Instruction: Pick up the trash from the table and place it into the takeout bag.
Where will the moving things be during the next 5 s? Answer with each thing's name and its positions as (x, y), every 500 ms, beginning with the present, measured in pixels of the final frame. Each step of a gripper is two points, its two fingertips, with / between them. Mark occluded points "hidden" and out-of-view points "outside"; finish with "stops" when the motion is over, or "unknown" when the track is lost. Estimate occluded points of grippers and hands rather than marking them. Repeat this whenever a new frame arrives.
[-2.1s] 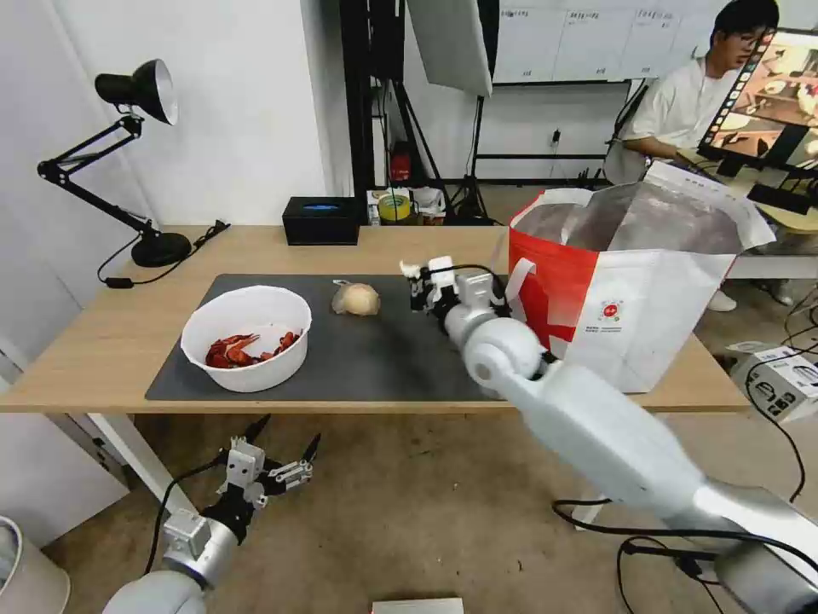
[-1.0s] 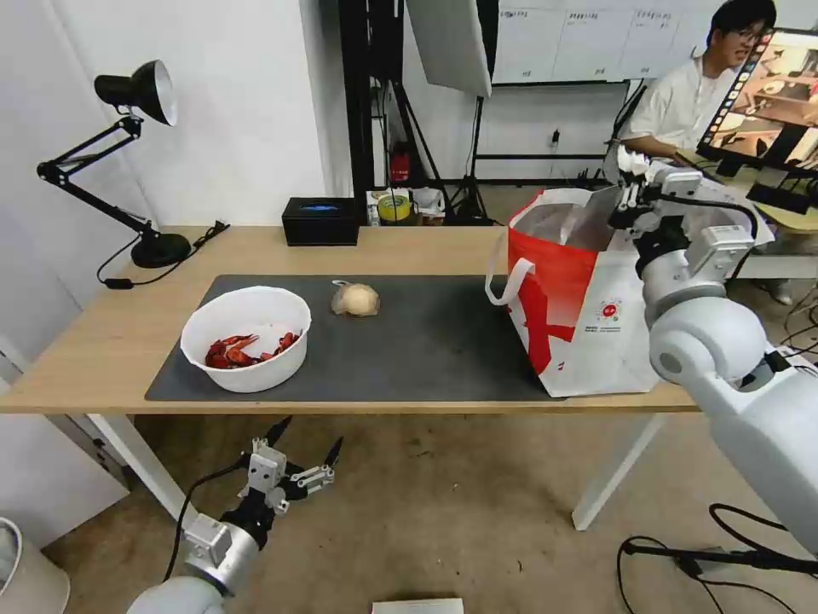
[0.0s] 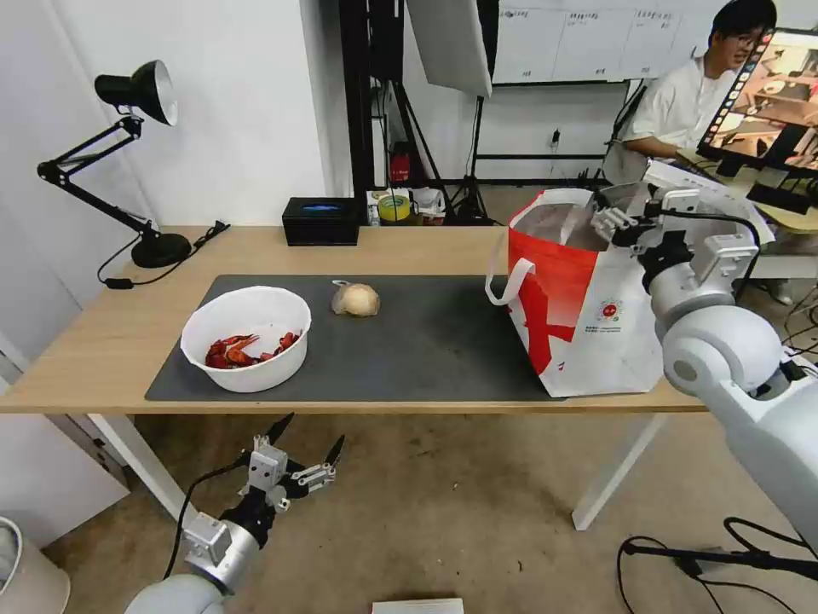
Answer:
robot's left gripper: (290, 416)/(344, 438) (284, 415)/(339, 436) (280, 416)/(335, 436) (276, 422)/(331, 442) (274, 426)/(329, 446) (272, 427)/(327, 446) (269, 430)/(325, 449) (260, 433)/(317, 452) (253, 440)/(310, 457) stops
robot's right gripper: (653, 188)/(596, 192) (578, 206)/(517, 219) (540, 302)/(484, 324) (565, 371)/(506, 381) (555, 416)/(496, 424) (555, 420)/(497, 428) (522, 377)/(469, 390) (470, 322)/(423, 338) (420, 291)/(378, 304) (391, 280)/(350, 288) (371, 276)/(330, 286)

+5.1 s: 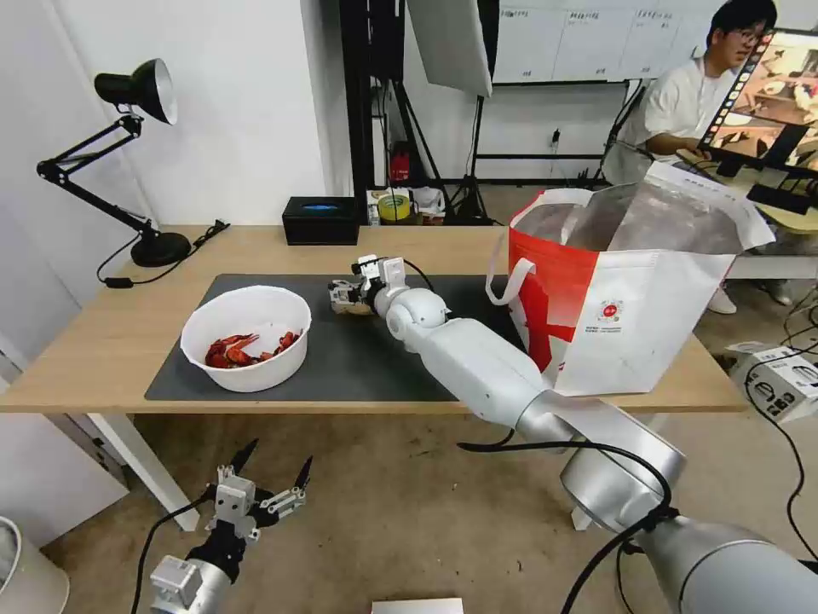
bun in clear plastic bag: (354, 299) (352, 299) (349, 298) (376, 289) (450, 269) (548, 223) (598, 198) (616, 194) hidden hidden hidden
robot's left gripper: (254, 442)/(311, 459) (256, 442)/(313, 459) (256, 440)/(313, 458) (255, 439)/(312, 456) (269, 431)/(326, 450) (278, 428)/(336, 445) (286, 429)/(343, 448) stops
robot's right gripper: (371, 278)/(331, 288) (369, 284)/(331, 295) (360, 295)/(341, 300) (370, 275)/(367, 276) (454, 271)/(450, 272) (542, 203)/(537, 204) (630, 179)/(625, 179) (630, 181)/(626, 181) (627, 184)/(620, 184) (635, 201)/(594, 201) (645, 207)/(581, 208)

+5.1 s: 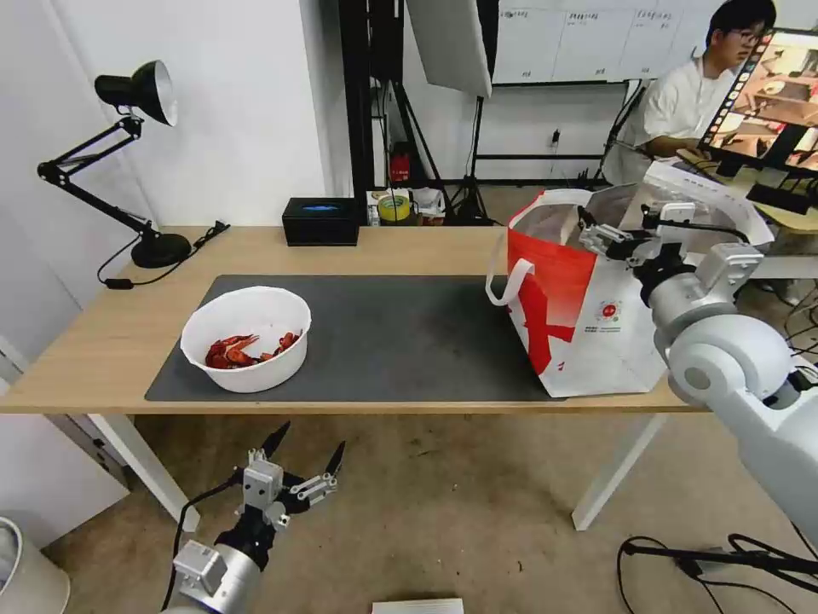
robot's left gripper: (287, 426)/(344, 445) (284, 424)/(342, 443) (282, 423)/(340, 442) (282, 423)/(341, 442) (278, 427)/(338, 445) (271, 429)/(332, 445) (267, 431)/(328, 447) (267, 434)/(329, 450) (225, 394)/(291, 407) (174, 329)/(242, 339) (158, 333)/(218, 328)
robot's right gripper: (644, 208)/(581, 209) (642, 210)/(579, 212) (636, 207)/(572, 209) (600, 213)/(537, 221) (538, 289)/(480, 305) (526, 337)/(471, 357) (534, 387)/(478, 403) (540, 395)/(483, 410) stops

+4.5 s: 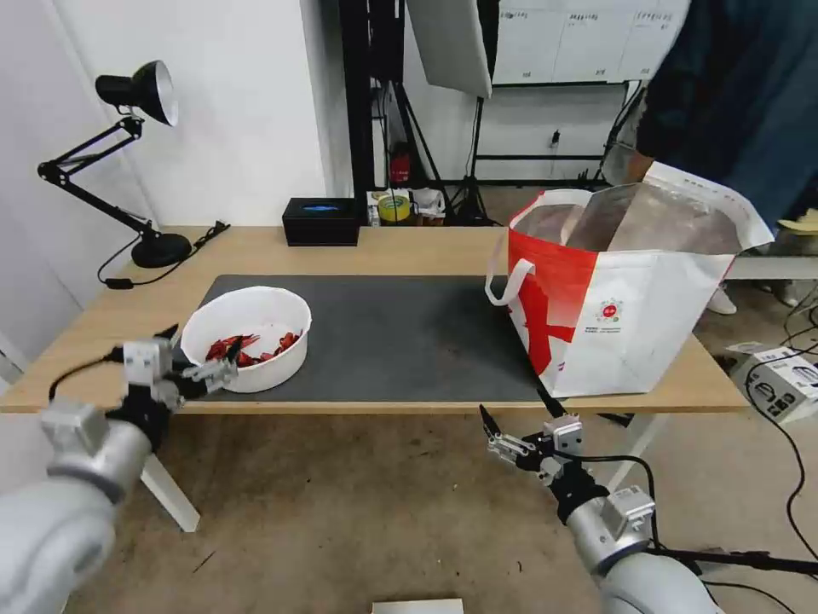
white bowl of crayfish shells: (247, 338) (247, 338) (247, 338) (247, 338) (249, 340) (258, 349) (260, 336) (270, 281) (321, 229) (388, 193) (458, 170)
robot's left gripper: (174, 329)/(242, 339) (158, 333)/(218, 328) (173, 338)/(228, 334) (171, 348)/(225, 342) (186, 348)/(217, 345) (209, 348)/(211, 348) (207, 325)/(207, 325) (214, 255)/(215, 255) (268, 202)/(268, 202) (349, 156)/(349, 156) (411, 132)/(411, 132)

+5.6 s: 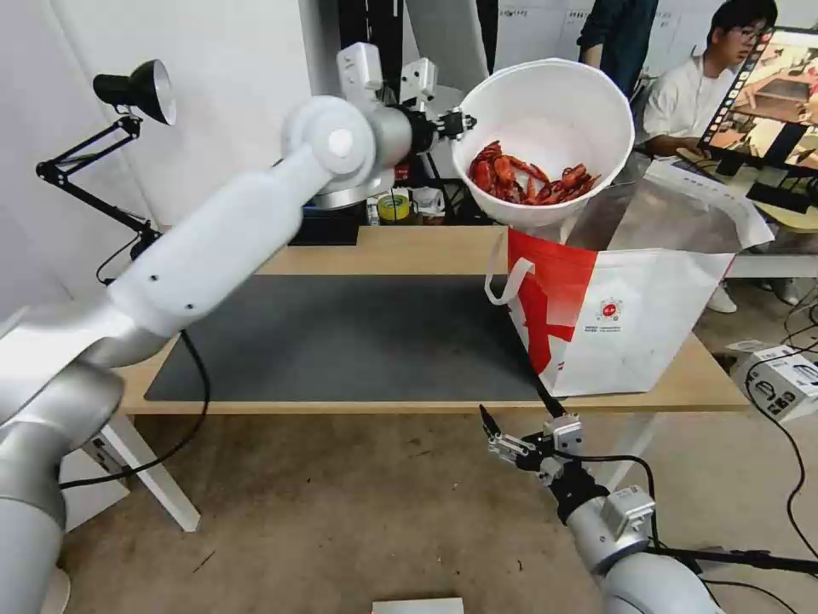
white bowl of crayfish shells: (543, 142) (578, 161) (584, 178) (588, 185) (606, 201) hidden hidden hidden hidden hidden hidden
robot's left gripper: (479, 120)/(479, 120) (516, 138)/(517, 138) (517, 162)/(517, 162) (524, 162)/(524, 162) (549, 171)/(549, 171) (540, 175)/(552, 178) (523, 165)/(568, 175) (404, 181)/(458, 191) (272, 231)/(326, 240) (210, 261)/(266, 263) (178, 342)/(237, 345)

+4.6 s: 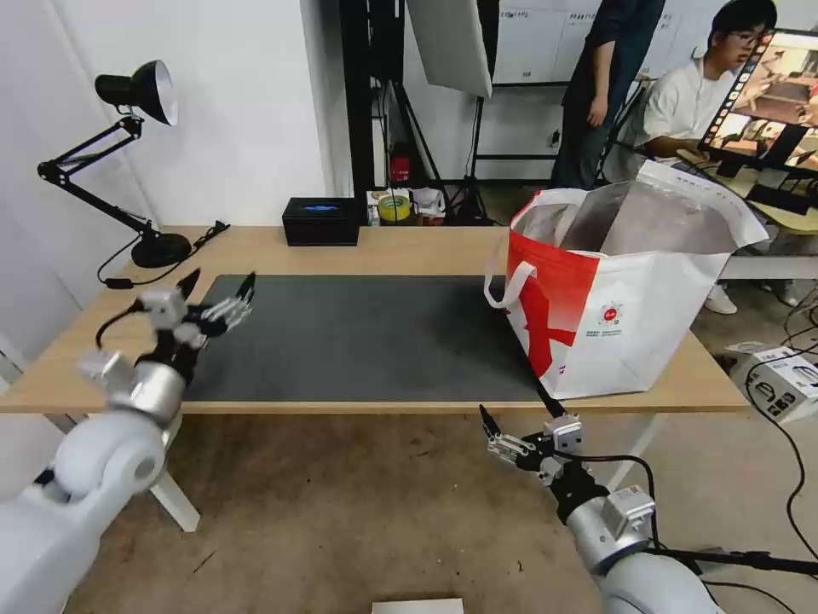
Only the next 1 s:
robot's left gripper: (198, 271)/(255, 273) (171, 354)/(231, 356) (159, 411)/(220, 409)

